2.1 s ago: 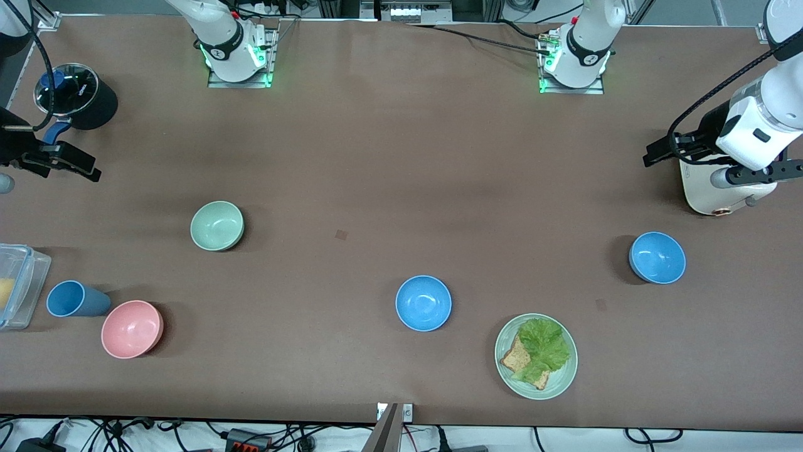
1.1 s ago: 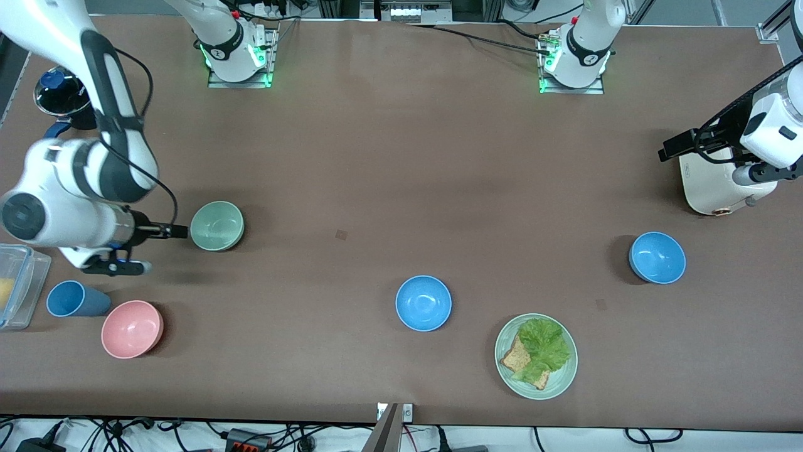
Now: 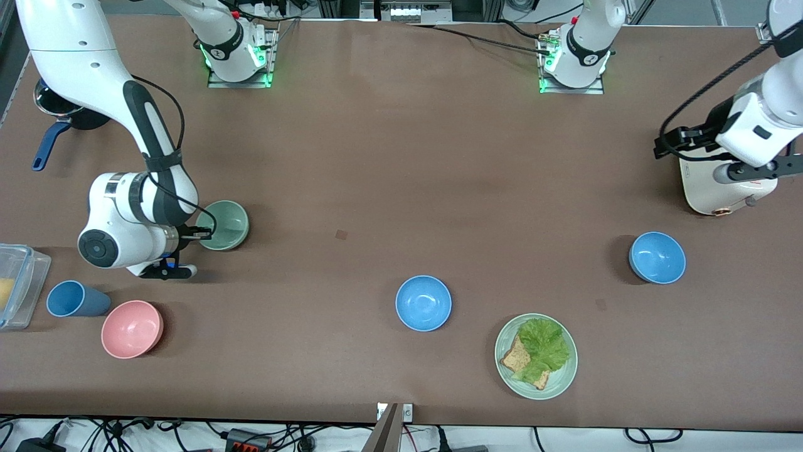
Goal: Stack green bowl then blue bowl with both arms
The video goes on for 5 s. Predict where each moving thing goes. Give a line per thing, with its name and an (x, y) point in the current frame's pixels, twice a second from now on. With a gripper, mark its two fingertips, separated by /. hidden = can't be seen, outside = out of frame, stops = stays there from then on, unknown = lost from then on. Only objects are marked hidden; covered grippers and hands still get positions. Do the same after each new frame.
green bowl: (222, 225) (284, 223) (353, 206) (400, 200) (408, 206) stops
blue bowl: (657, 257) (657, 257) (657, 257) (657, 257) (657, 257) (657, 257) (657, 257) (655, 257) (652, 254) (634, 239) (598, 221)
robot's left gripper: (656, 154)/(703, 148) (652, 150)/(699, 145) (648, 166)/(694, 163) (661, 210)/(702, 208) (658, 238)/(697, 240) (675, 254)/(711, 261) (666, 256)/(694, 264) (668, 259)/(681, 263) (674, 263)/(676, 263) (670, 252)/(672, 252) (620, 234)/(622, 235)
robot's right gripper: (197, 230)/(205, 230) (242, 231)/(244, 231) (331, 203)/(332, 203) (378, 198)/(380, 198) (384, 202)/(392, 203) (341, 209)/(375, 218) (231, 232)/(269, 244) (125, 230)/(167, 239) (33, 214)/(82, 215) (27, 202)/(79, 204) (44, 183)/(93, 185)

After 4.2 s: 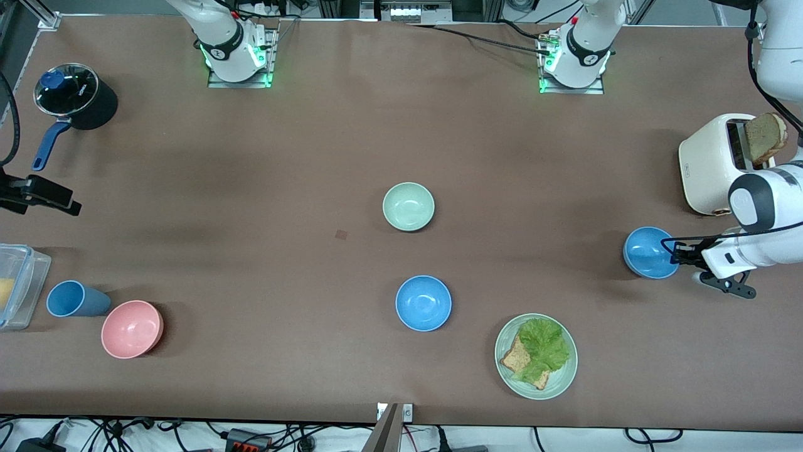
blue bowl: (651, 252) (623, 232) (572, 217) (502, 207) (431, 198) (420, 197) (411, 197) (408, 205) stops
robot's left gripper: (673, 261)/(674, 261) (661, 246)/(662, 247) (597, 229)/(598, 229) (514, 197)/(515, 198) (453, 202)/(454, 202) (438, 202)/(439, 202) (433, 203)/(434, 203) (425, 204)/(437, 207) (451, 219)/(466, 221) (500, 232)/(516, 235) (540, 236)/(558, 243)
robot's right gripper: (28, 209)/(77, 210) (32, 197)/(84, 199) (52, 176)/(101, 178) (50, 169)/(99, 170) stops

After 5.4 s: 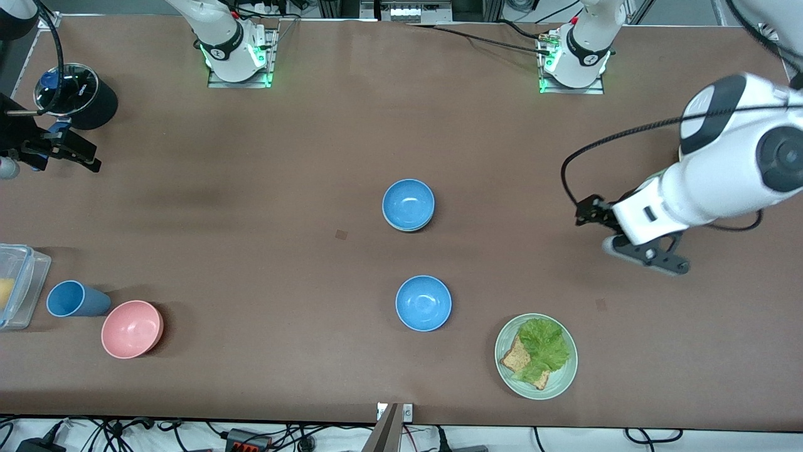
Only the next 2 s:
robot's left gripper: (579, 222)/(613, 234) (625, 192)/(674, 198) (641, 166)/(687, 168) (628, 164)/(674, 161) (628, 164)/(673, 160)

